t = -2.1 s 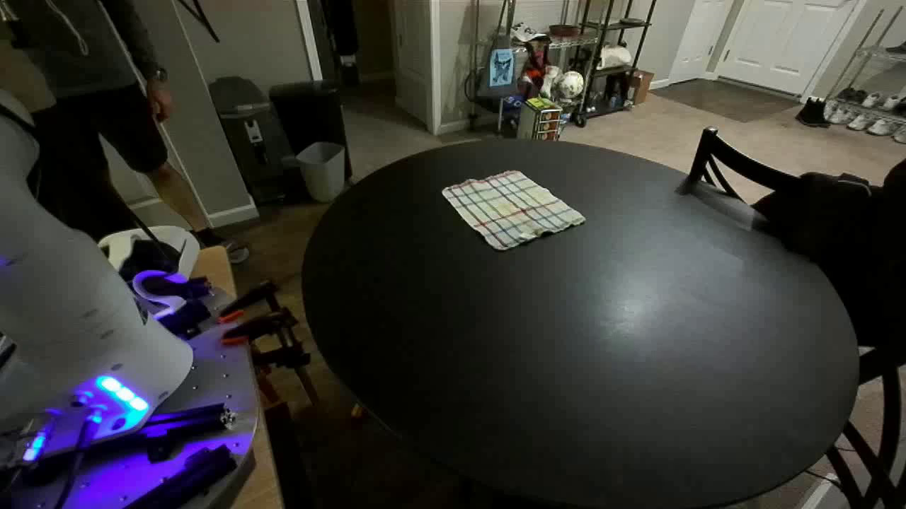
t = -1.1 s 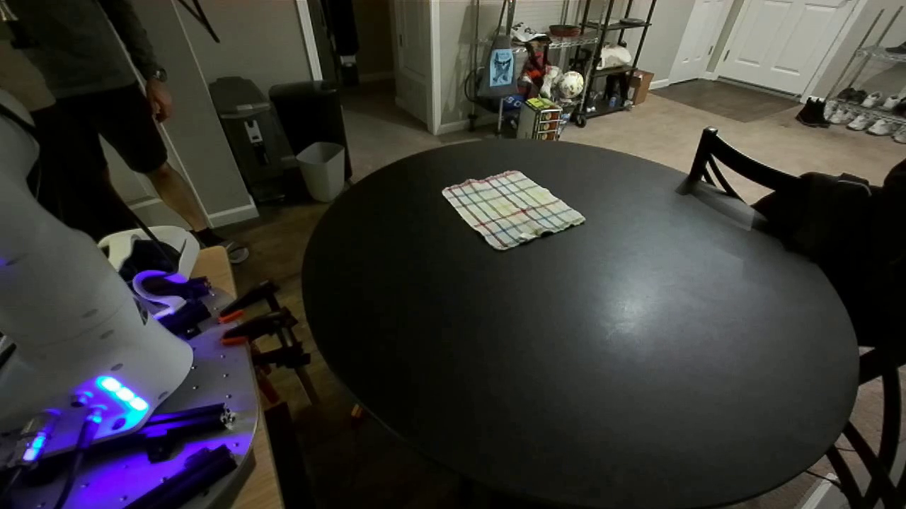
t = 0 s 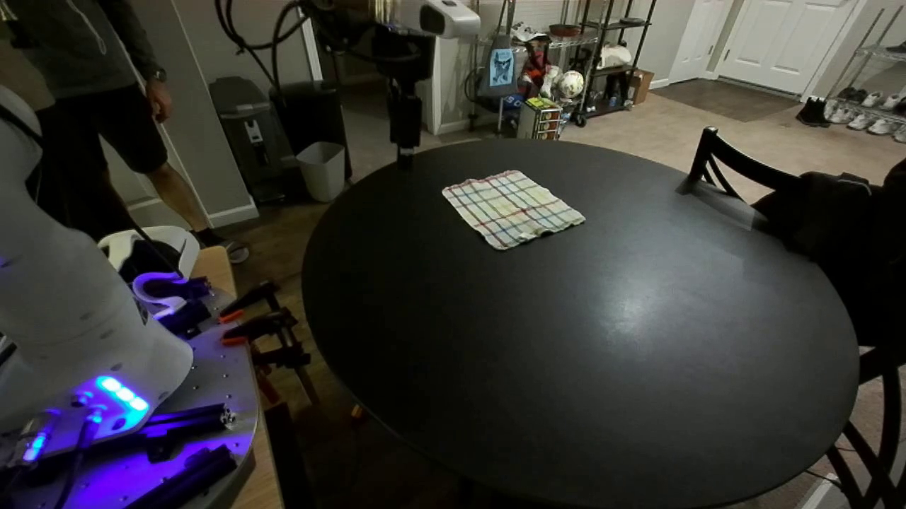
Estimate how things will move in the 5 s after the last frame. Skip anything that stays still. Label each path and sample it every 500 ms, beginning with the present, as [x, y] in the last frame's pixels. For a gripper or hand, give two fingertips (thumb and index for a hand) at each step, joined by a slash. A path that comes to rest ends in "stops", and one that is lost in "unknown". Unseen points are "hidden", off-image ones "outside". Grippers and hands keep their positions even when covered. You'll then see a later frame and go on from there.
human hand on the left: [9, 11]/[4, 27] [12, 7]/[8, 21] [12, 6]/[9, 19] [44, 8]/[46, 21] [123, 3]/[135, 11] [118, 9]/[134, 17] [113, 14]/[132, 23] [90, 3]/[106, 14] [37, 1]/[57, 10] [26, 1]/[39, 10] [45, 1]/[64, 7]
gripper: [403, 168]/[397, 144] [428, 204]/[415, 179] [434, 236]/[413, 209] [442, 224]/[417, 198] [465, 197]/[438, 173] [470, 206]/[441, 177] [496, 229]/[468, 200] [524, 240]/[496, 214] [529, 239]/[501, 216] [528, 237]/[500, 214] [518, 242]/[491, 218]

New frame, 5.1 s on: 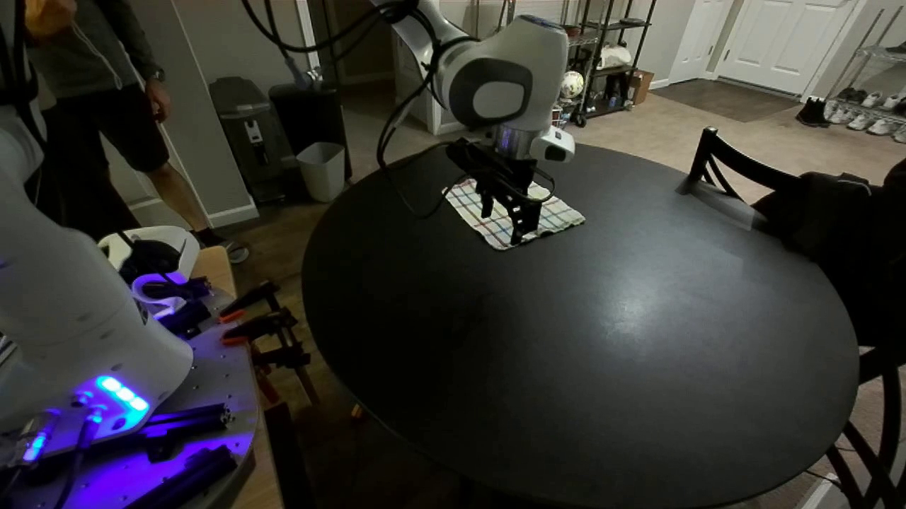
human hand on the left: [48, 1]/[68, 7] outside [122, 1]/[139, 13] [125, 5]/[142, 19] [129, 11]/[146, 26] [132, 20]/[150, 35] [135, 37]/[154, 52] [135, 42]/[154, 57] [141, 43]/[160, 58] [151, 47]/[169, 61] [157, 51]/[175, 64]
gripper: [514, 243]/[487, 219] [508, 237]/[481, 212] [508, 238]/[481, 212] [511, 238]/[483, 213] [523, 236]/[494, 212] [518, 235]/[489, 210] [517, 224]/[488, 196] [516, 242]/[490, 212] [518, 238]/[492, 207] [521, 230]/[496, 200] [521, 230]/[496, 199]

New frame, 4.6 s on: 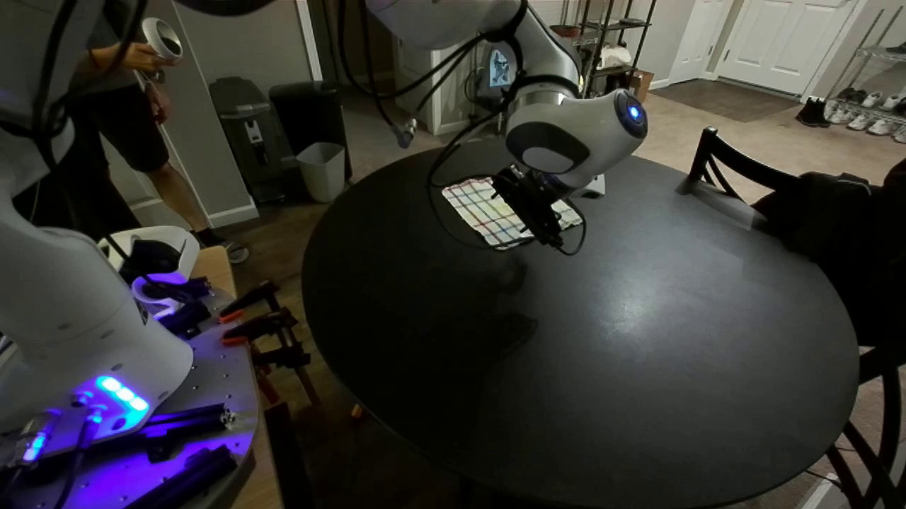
human hand on the left: [153, 48]/[171, 62] [158, 52]/[176, 65] [162, 55]/[181, 67] [162, 66]/[179, 78] [161, 77]/[175, 90] [163, 81]/[175, 93] [168, 81]/[179, 91] [176, 82]/[185, 91] outside outside outside
gripper: [521, 229]/[496, 198] [522, 230]/[497, 200] [530, 227]/[505, 196] [537, 229]/[511, 199] [541, 243]/[517, 212] [542, 243]/[519, 211] [539, 242]/[518, 210] [538, 241]/[517, 209] [533, 237]/[512, 206] [530, 234]/[509, 203] [539, 233]/[516, 203]

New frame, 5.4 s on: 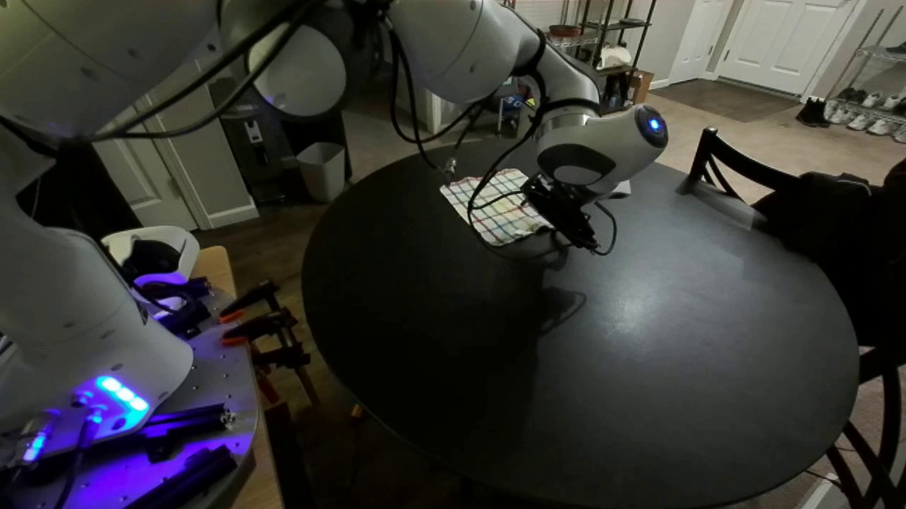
gripper: [552, 231]/[525, 205] [553, 233]/[525, 208] [554, 244]/[528, 216] [548, 247]/[523, 217] [543, 234]/[518, 205] [543, 236]/[518, 206] [540, 239]/[517, 208] [525, 234]/[505, 202] [525, 235]/[505, 202] [541, 234]/[518, 204] [542, 235]/[519, 204]

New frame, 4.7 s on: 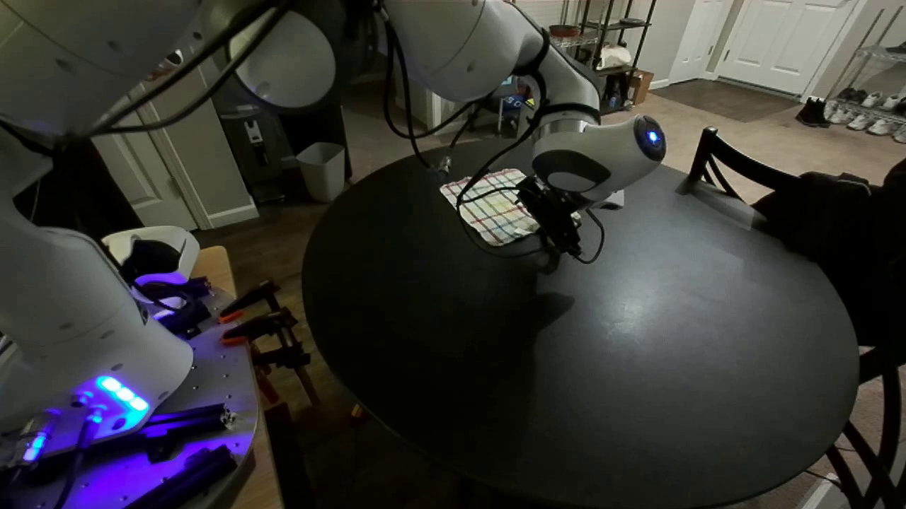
gripper: [542, 234]/[519, 204] [541, 236]/[518, 206] [538, 238]/[516, 207] [534, 234]/[512, 204] [539, 234]/[516, 205] [538, 236]/[514, 207] [535, 235]/[511, 208] [529, 228]/[516, 214] [522, 222]/[521, 220] stops

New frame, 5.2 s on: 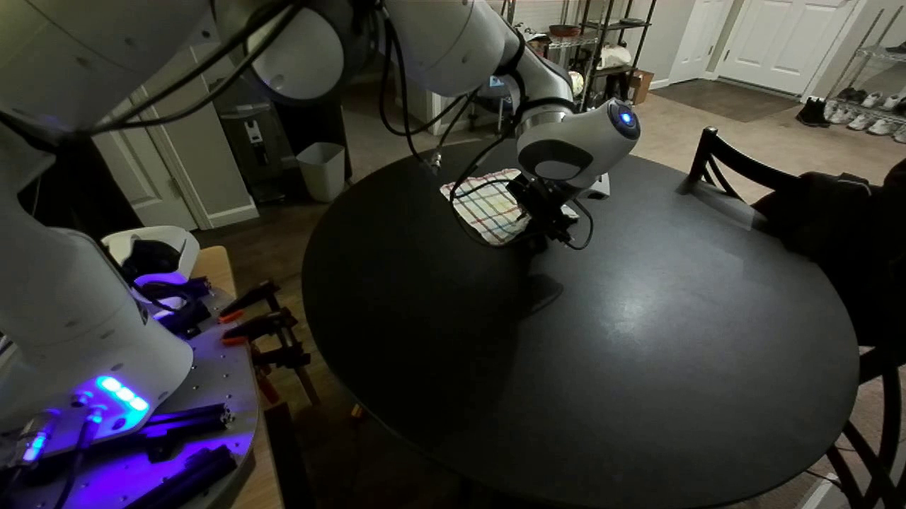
plaid dish cloth: [510, 205] [510, 205] [510, 205] [509, 204] [507, 201] [503, 194] [500, 192] [497, 192] [493, 191] stops
gripper: [522, 222]/[521, 220] [522, 222]/[521, 220] [522, 222]/[521, 220] [522, 222]/[521, 220] [522, 217]/[521, 216] [529, 200]/[527, 198] [525, 196]/[523, 195] [517, 199]/[515, 198] [509, 191]/[507, 190] [505, 184]/[503, 184] [503, 184]/[500, 184]

